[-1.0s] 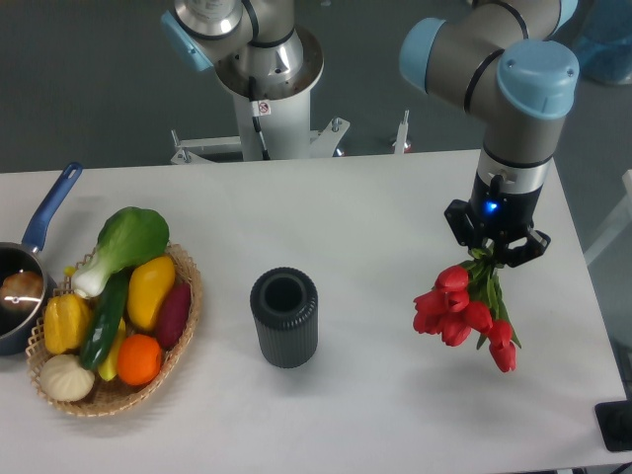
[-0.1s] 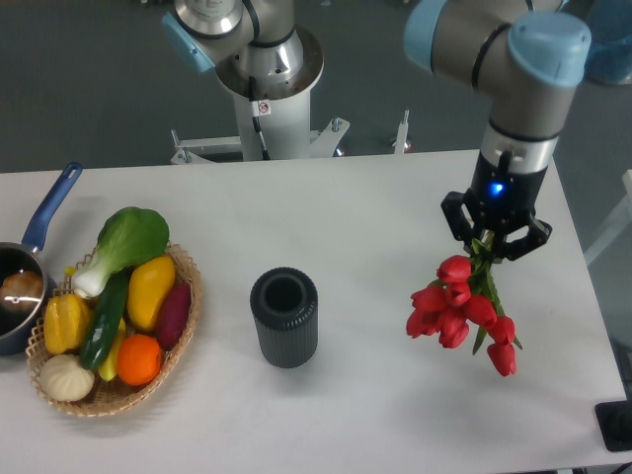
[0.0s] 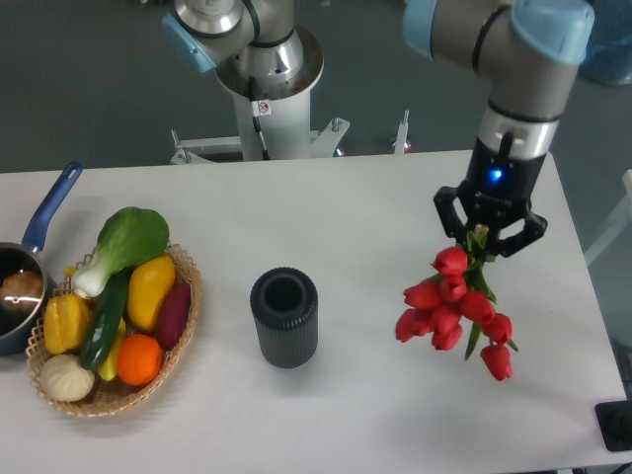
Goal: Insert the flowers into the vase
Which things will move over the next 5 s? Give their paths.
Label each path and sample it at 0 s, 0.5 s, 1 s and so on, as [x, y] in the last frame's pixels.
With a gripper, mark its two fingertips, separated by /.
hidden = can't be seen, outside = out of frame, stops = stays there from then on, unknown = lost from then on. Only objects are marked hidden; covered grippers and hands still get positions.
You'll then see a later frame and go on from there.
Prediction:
red tulip bouquet: [459, 302] [408, 292] [379, 230] [344, 160] [353, 160] [364, 174] [355, 198] [327, 227] [312, 245] [303, 260] [302, 272]
gripper: [471, 269]/[471, 269] [413, 271]/[413, 271] [382, 227]/[382, 227] [331, 170]/[331, 170] [344, 178]/[344, 178] [351, 200]/[351, 200] [346, 218]/[346, 218] [313, 243]/[313, 243] [310, 254]/[310, 254] [305, 265]/[305, 265] [307, 272]/[307, 272]

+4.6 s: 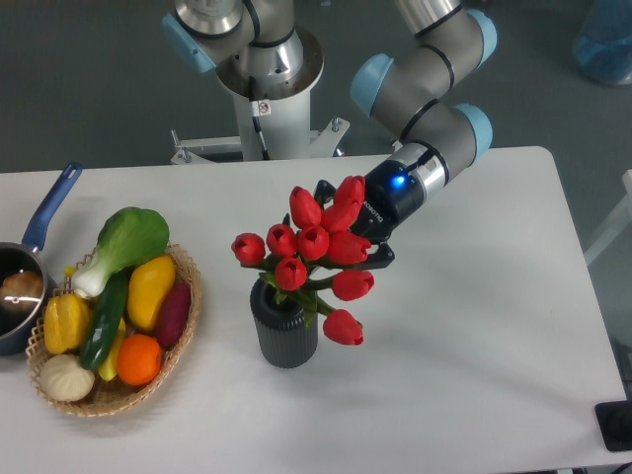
red tulip bouquet: [301, 264] [302, 274] [302, 285] [298, 288] [290, 286] [283, 284] [278, 283] stops
gripper: [302, 268]/[302, 268] [312, 279]/[312, 279] [312, 291]/[312, 291] [298, 292]/[298, 292] [290, 288]/[290, 288] [297, 295]/[280, 279] [323, 303]/[278, 259] [342, 301]/[295, 258] [354, 288]/[305, 248] [340, 266]/[293, 227] [367, 223]/[321, 191]

